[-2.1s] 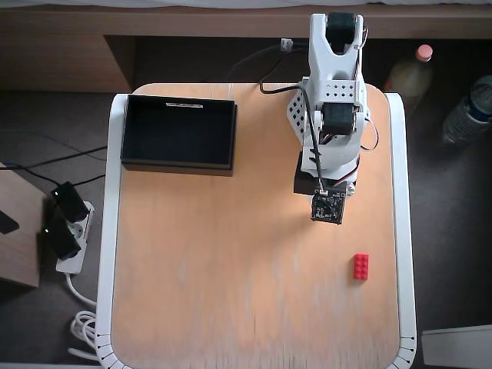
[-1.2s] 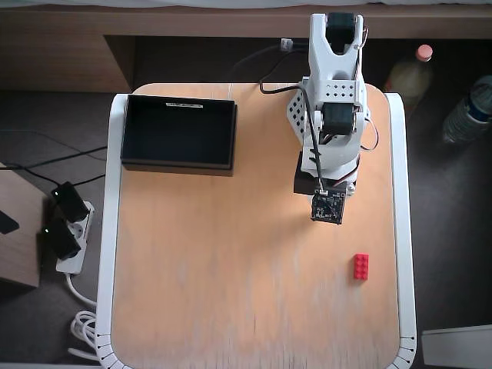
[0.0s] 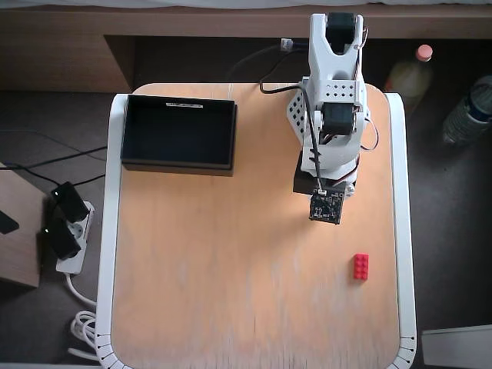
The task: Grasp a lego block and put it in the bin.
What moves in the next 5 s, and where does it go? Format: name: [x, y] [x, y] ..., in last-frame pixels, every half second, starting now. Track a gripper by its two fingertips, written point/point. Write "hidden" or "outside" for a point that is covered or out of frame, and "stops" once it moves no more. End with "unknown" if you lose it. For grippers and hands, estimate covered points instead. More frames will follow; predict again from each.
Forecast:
gripper: [333, 275]/[333, 275] [335, 276]/[335, 276] [332, 277]/[332, 277] [332, 291]/[332, 291] [333, 326]/[333, 325] [373, 350]/[373, 350] [388, 361]/[381, 356] [396, 364]/[381, 354] [396, 366]/[380, 356] [395, 367]/[380, 357] [395, 367]/[386, 361]

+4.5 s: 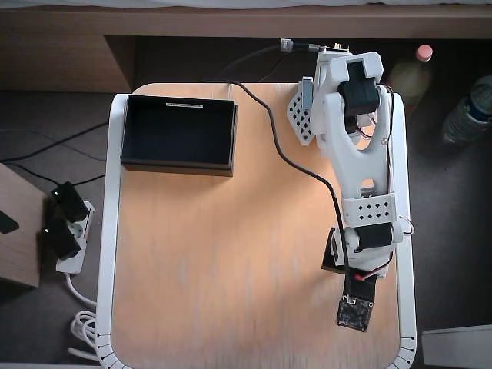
red lego block: [361, 267] [361, 267] [360, 267] hidden hidden [226, 204] [189, 150] [179, 133] [165, 131] [160, 132] [165, 135]
gripper: [395, 367]/[380, 357] [395, 367]/[386, 361] [389, 367]/[385, 365] outside/[332, 367] [254, 349]/[253, 345] [137, 263]/[140, 261] [75, 155]/[80, 156] [66, 132]/[71, 133] [54, 127]/[59, 129] [49, 126]/[54, 128] [60, 132]/[66, 133]

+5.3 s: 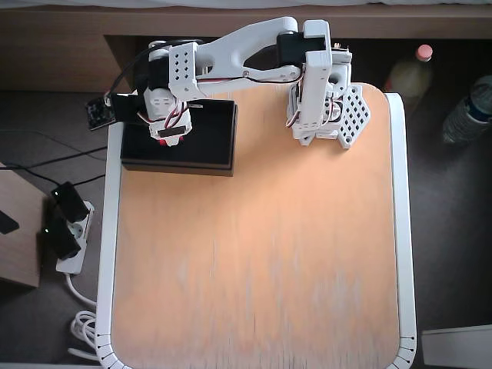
gripper: [60, 132]/[68, 134] [51, 129]/[60, 132] [84, 196]/[87, 196] [186, 258]/[186, 258] [282, 278]/[282, 278] [312, 271]/[312, 271] [322, 274]/[322, 274] stops

